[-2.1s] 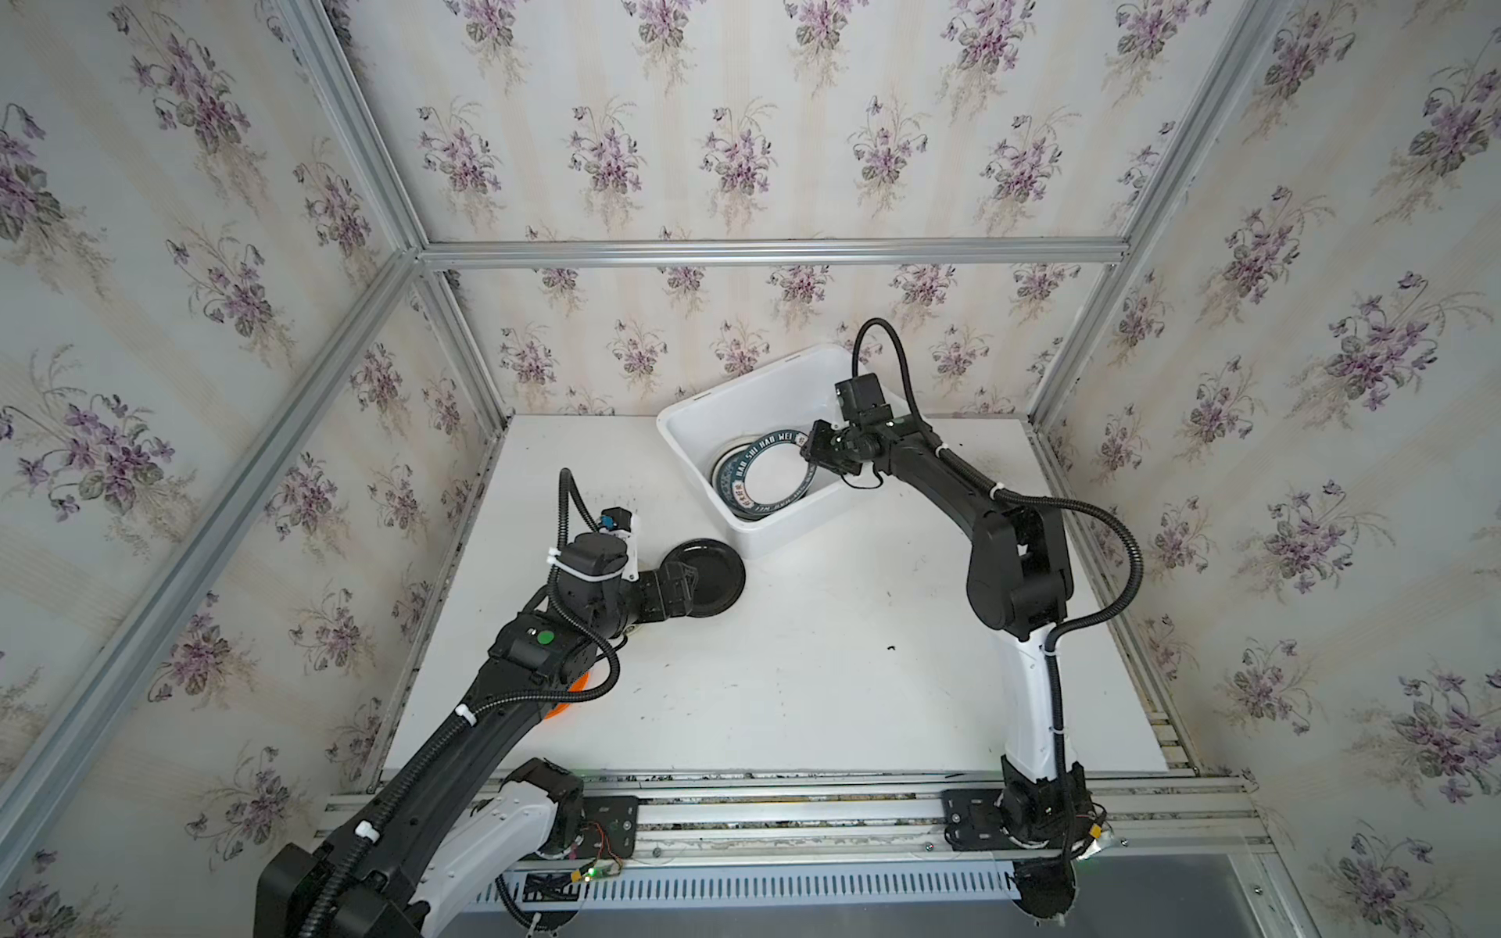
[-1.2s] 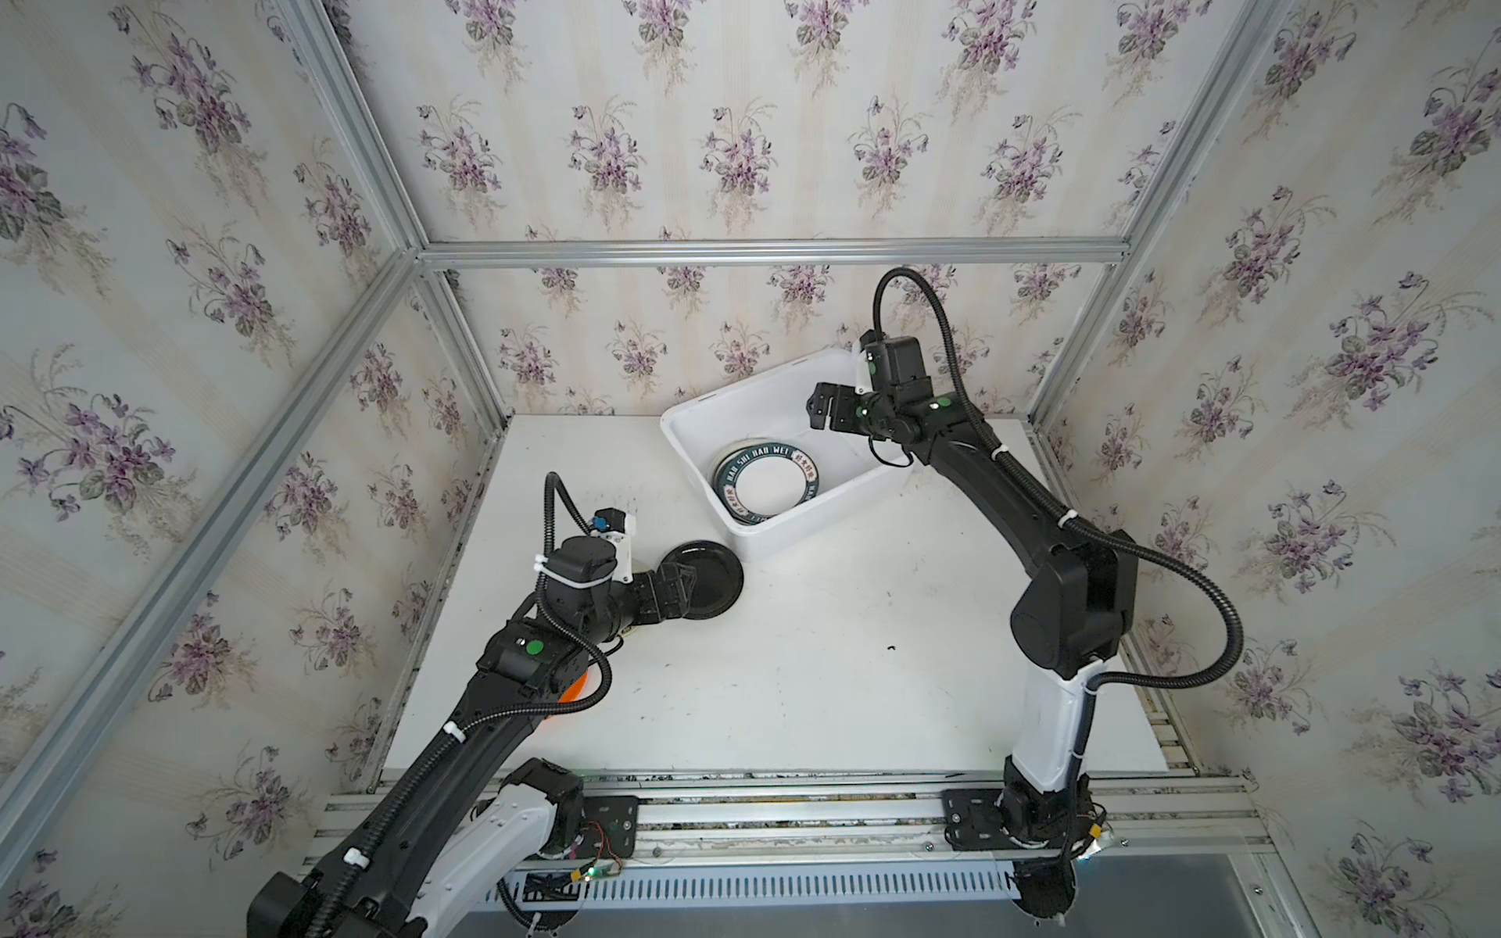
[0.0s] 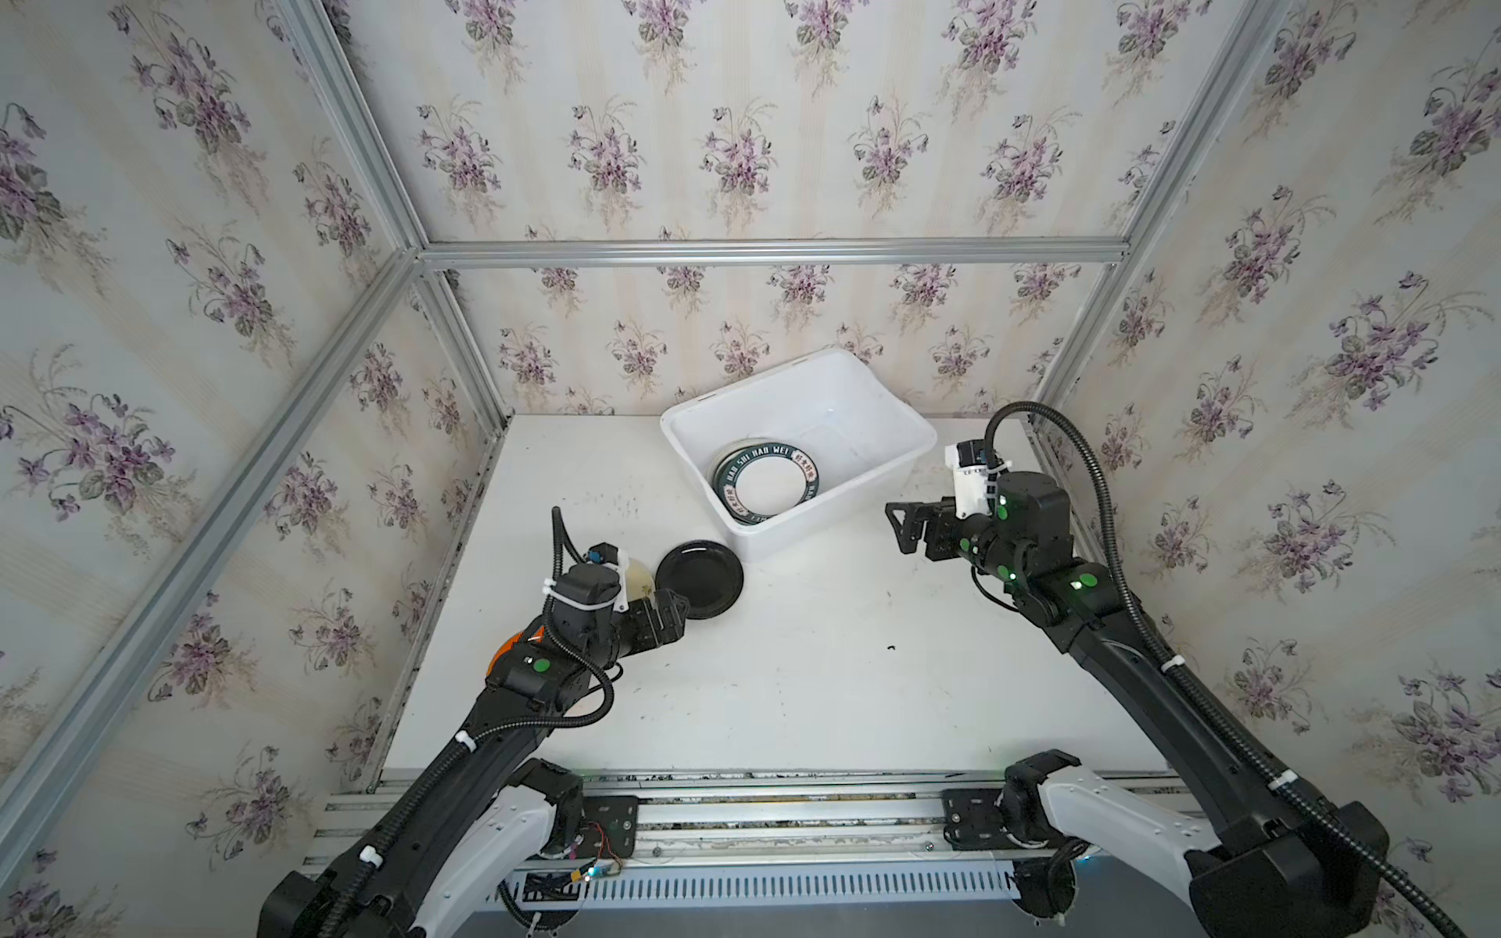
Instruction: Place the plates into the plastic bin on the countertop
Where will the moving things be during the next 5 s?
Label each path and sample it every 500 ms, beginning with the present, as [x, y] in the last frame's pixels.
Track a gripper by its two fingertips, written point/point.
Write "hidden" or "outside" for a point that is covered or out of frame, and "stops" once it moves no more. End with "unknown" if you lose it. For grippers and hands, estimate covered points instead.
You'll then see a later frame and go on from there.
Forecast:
robot's left gripper: [636, 619]/[687, 603] [646, 633]/[693, 611] [664, 628]/[701, 604] [669, 626]/[701, 605] [667, 626]/[696, 607] [673, 616]/[699, 599] [678, 605]/[697, 593] [684, 602]/[694, 594] [690, 592]/[693, 590] [678, 606]/[682, 604] [703, 603]/[706, 601]
robot's right gripper: [885, 508]/[940, 502] [895, 533]/[942, 532] [886, 553]/[926, 557] [887, 562]/[930, 566] [890, 562]/[934, 566] [890, 566]/[933, 572] [890, 566]/[932, 572] [891, 566]/[933, 573] [891, 569]/[932, 579] [885, 574]/[922, 585] [866, 579]/[898, 595]

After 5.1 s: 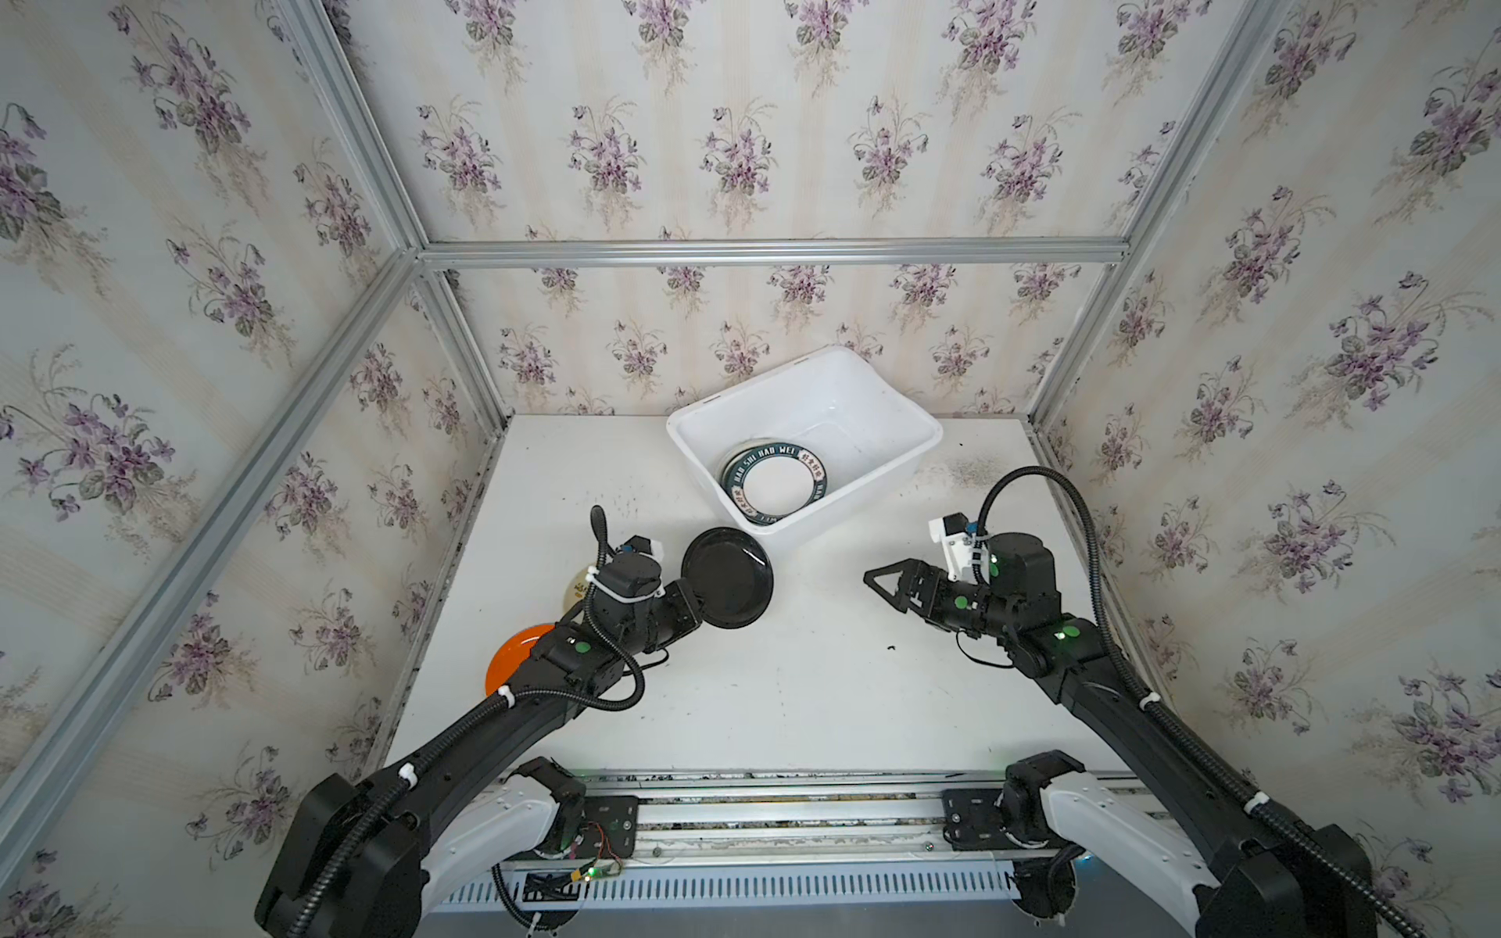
black plate: [727, 577] [760, 566] [797, 561] [824, 562] [829, 557] [834, 548] [827, 515] [804, 480] [783, 464] [776, 468] [767, 483]
robot's left gripper: [706, 600]/[710, 598] [733, 589]/[736, 587] [772, 583]/[776, 582] [797, 580]/[801, 578] [786, 584]/[819, 571] [755, 567]/[796, 551] [715, 552]/[756, 535] [655, 557]/[704, 541] [627, 563]/[680, 546] [613, 565]/[666, 547] [609, 566]/[662, 548]
robot's right gripper: [865, 578]/[895, 594] [852, 573]/[870, 588] [852, 568]/[866, 579] [860, 568]/[863, 571] [866, 569]/[868, 571] [872, 563]/[874, 565] [863, 525]/[866, 527] [840, 457]/[844, 458] [815, 454]/[820, 455] [805, 452]/[810, 452] [791, 454]/[828, 452]

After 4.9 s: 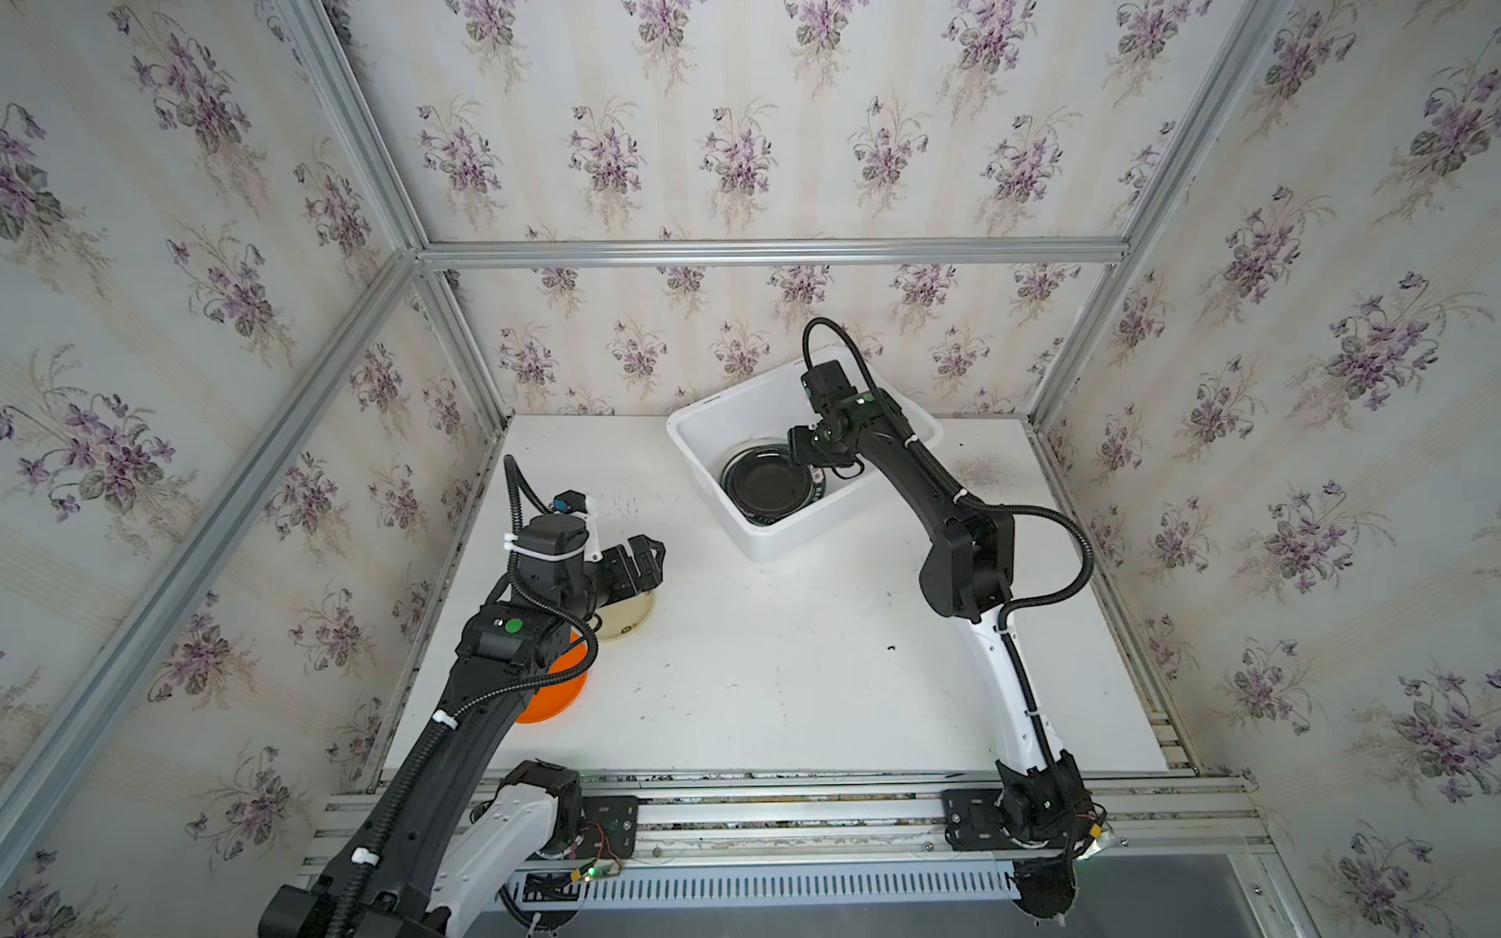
cream patterned plate: [612, 598] [612, 598] [612, 598] [612, 598] [612, 598] [612, 598] [614, 597] [623, 592] [637, 583] [643, 577] [647, 569]
robot's left gripper: [609, 566]/[662, 547] [589, 576]/[641, 552] [566, 613]/[616, 580] [543, 613]/[590, 574] [541, 606]/[588, 569] [556, 610]/[601, 575] [566, 610]/[609, 575] [583, 605]/[618, 577] [597, 597]/[614, 583] [603, 594]/[610, 589] [609, 587]/[611, 586]
robot's right gripper: [791, 457]/[825, 456] [800, 399]/[849, 396] [836, 468]/[882, 470] [873, 536]/[913, 538] [879, 591]/[914, 592] [871, 596]/[902, 602] stops

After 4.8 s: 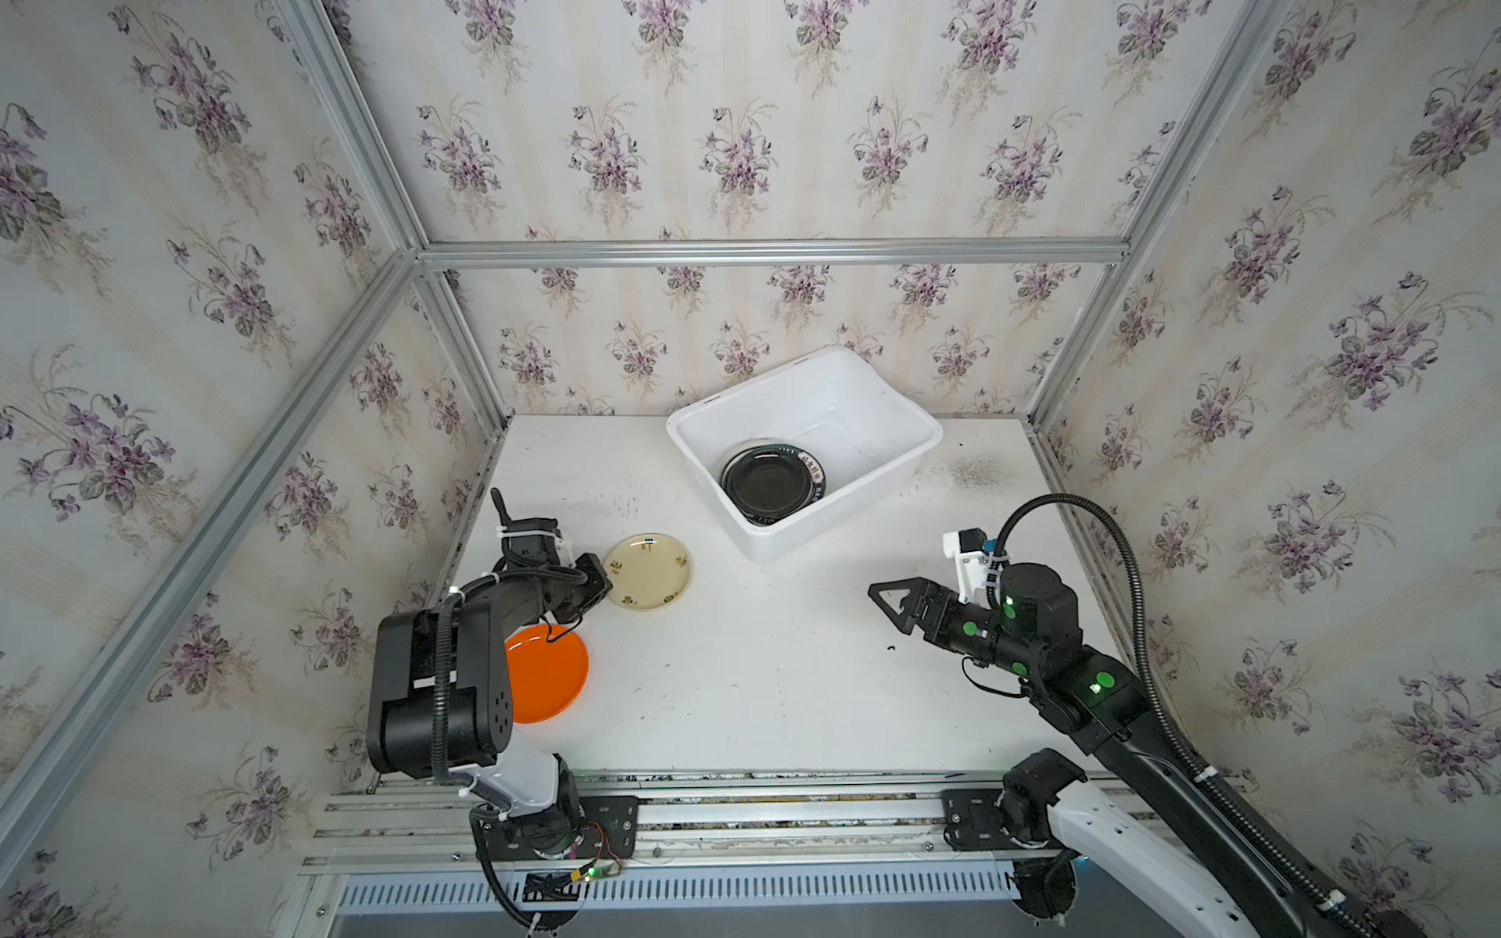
cream patterned plate: [647, 570] [647, 567] [641, 544] [679, 539] [742, 552] [784, 559] [802, 560] [803, 554] [793, 499] [782, 449] [776, 463]
robot's left gripper: [609, 588]/[610, 587] [608, 582]/[609, 580] [596, 558]/[598, 556] [627, 550]/[629, 549] [700, 553]/[702, 552] [743, 556]/[745, 555] [756, 559]/[759, 558] [735, 561]/[784, 553] [691, 547]/[740, 537] [655, 559]/[704, 544] [646, 558]/[696, 541]
robot's right gripper: [870, 590]/[901, 603] [870, 589]/[902, 603] [864, 585]/[892, 599] [854, 580]/[881, 596] [837, 571]/[863, 584] [822, 579]/[845, 587] [830, 581]/[840, 585] [834, 579]/[837, 581] [833, 510]/[837, 510] [810, 457]/[814, 457] [803, 467]/[808, 467]

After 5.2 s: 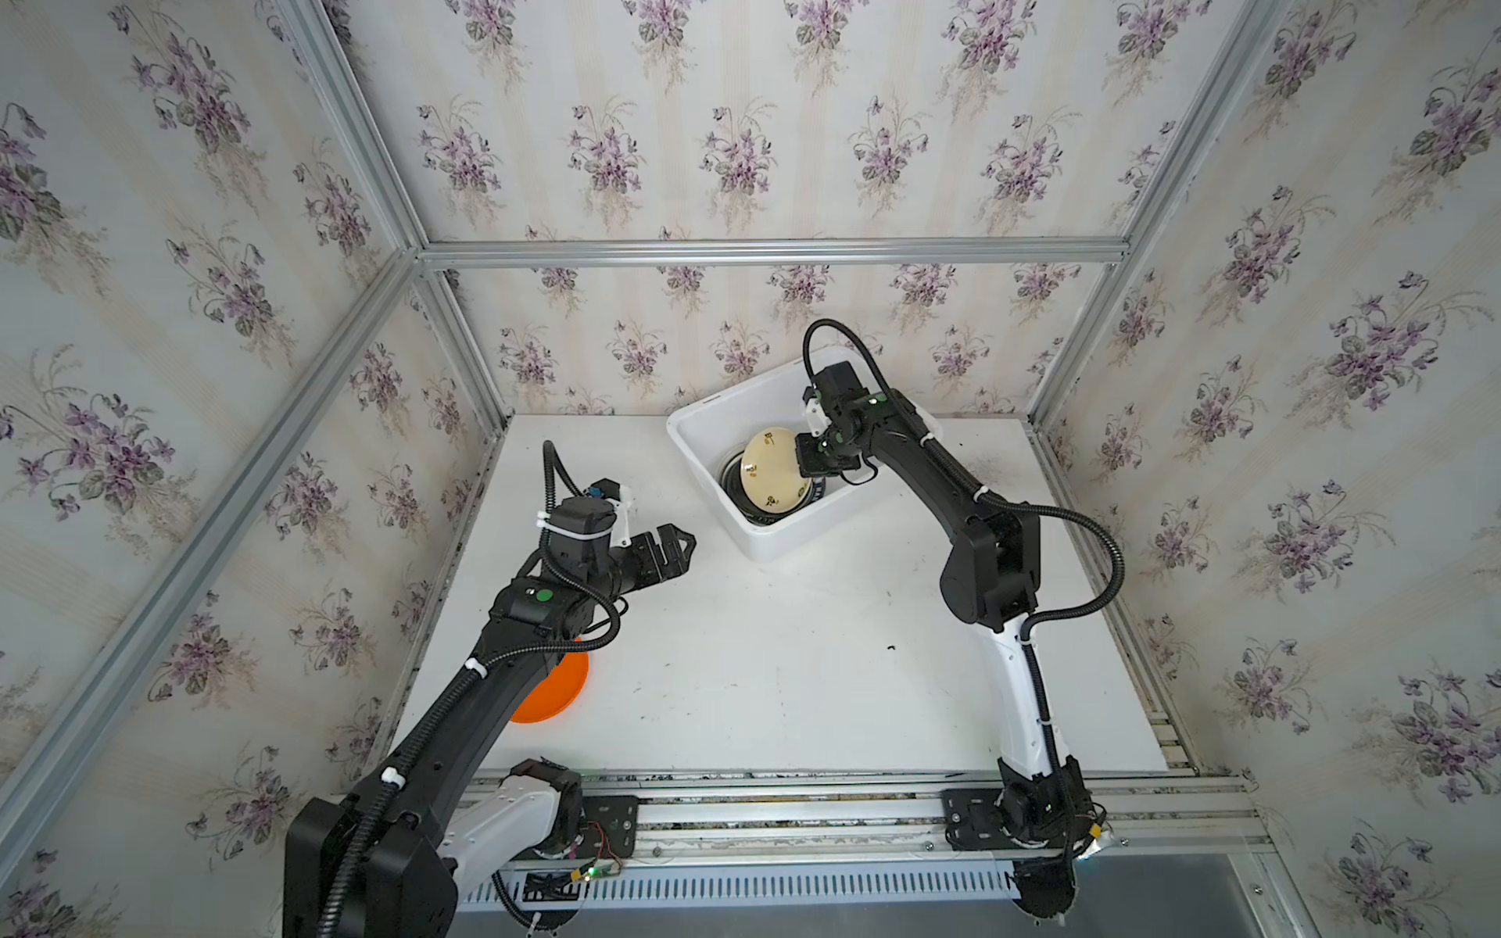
orange plate: [539, 673] [539, 673] [539, 673] [539, 673] [539, 673] [557, 666] [591, 656] [624, 645] stops
robot's left gripper: [644, 558]/[693, 541] [642, 560]/[691, 542] [606, 592]/[656, 565] [570, 655]/[619, 615] [564, 670]/[611, 628] [586, 658]/[631, 620] [615, 646]/[661, 614] [668, 628]/[717, 608] [592, 640]/[641, 606] [574, 677]/[621, 636] [591, 666]/[620, 641]
robot's right gripper: [803, 468]/[808, 468] [789, 464]/[816, 462] [795, 431]/[848, 424] [827, 483]/[881, 479] [863, 530]/[916, 527] [858, 544]/[911, 541] stops

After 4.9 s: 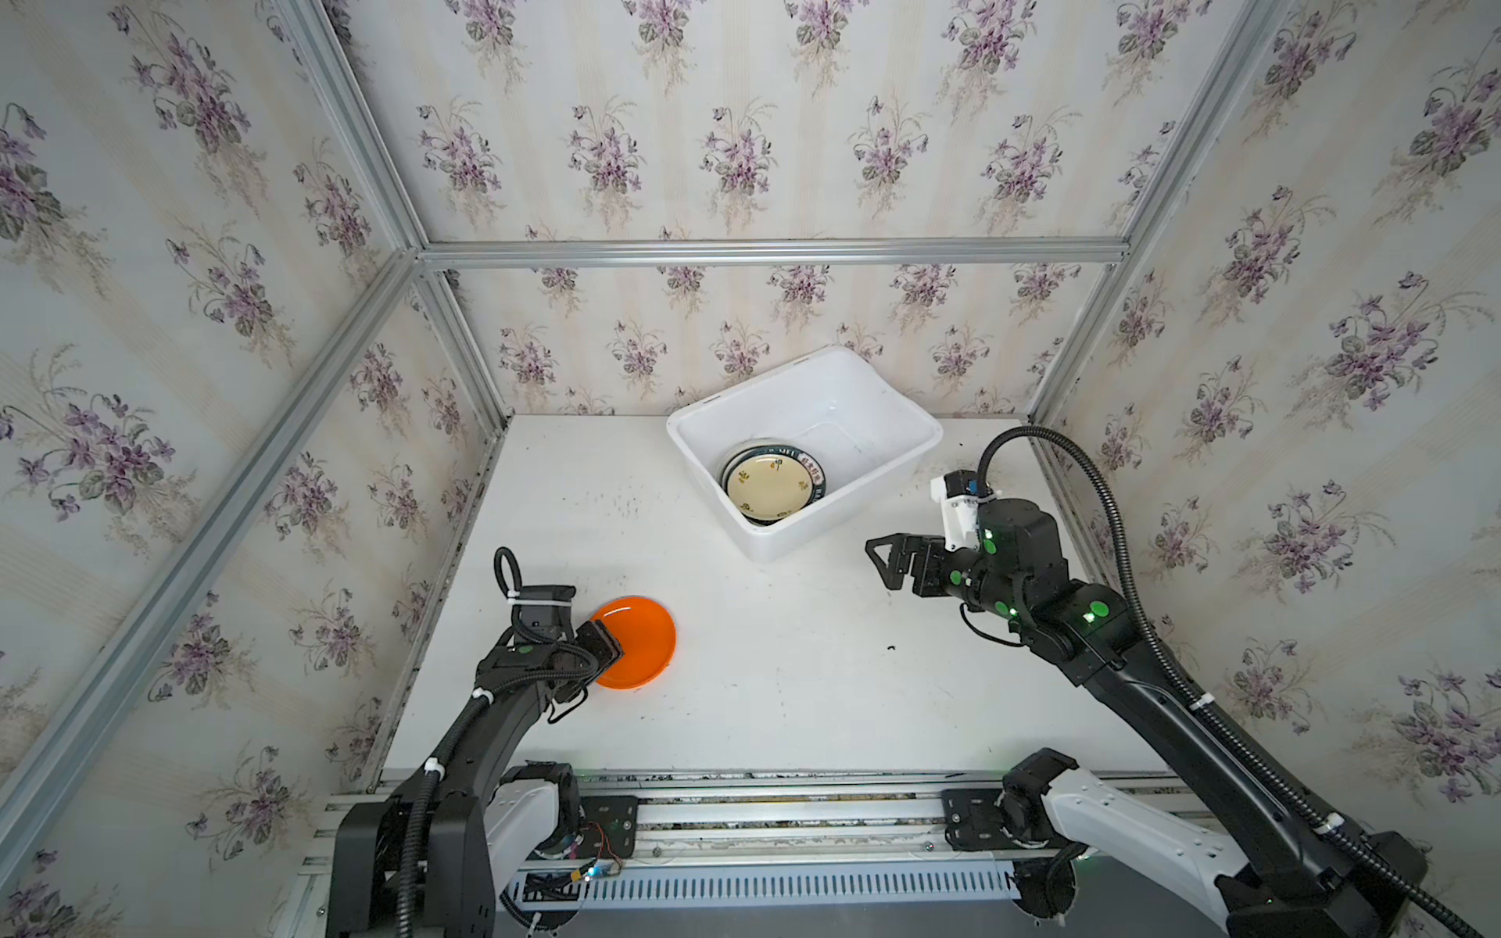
orange plate: [629, 643] [642, 629] [652, 618] [664, 604] [699, 586] [745, 562] [799, 548] [818, 546] [826, 535] [811, 492] [790, 466]
robot's left gripper: [590, 670]/[619, 645] [600, 653]/[613, 641] [615, 642]/[618, 639] [619, 626]/[622, 624] [656, 600]/[658, 599] [698, 571]/[701, 569] [754, 547]/[757, 546] [776, 548]/[778, 547] [746, 552]/[788, 536] [681, 547]/[729, 525] [656, 551]/[704, 528]
robot's right gripper: [866, 546]/[918, 547] [867, 545]/[918, 547] [859, 549]/[907, 554] [867, 550]/[908, 565] [856, 547]/[890, 567] [850, 544]/[875, 568] [852, 544]/[869, 564] [860, 555]/[863, 558] [865, 550]/[867, 552] [847, 479]/[850, 481] [815, 448]/[820, 448]

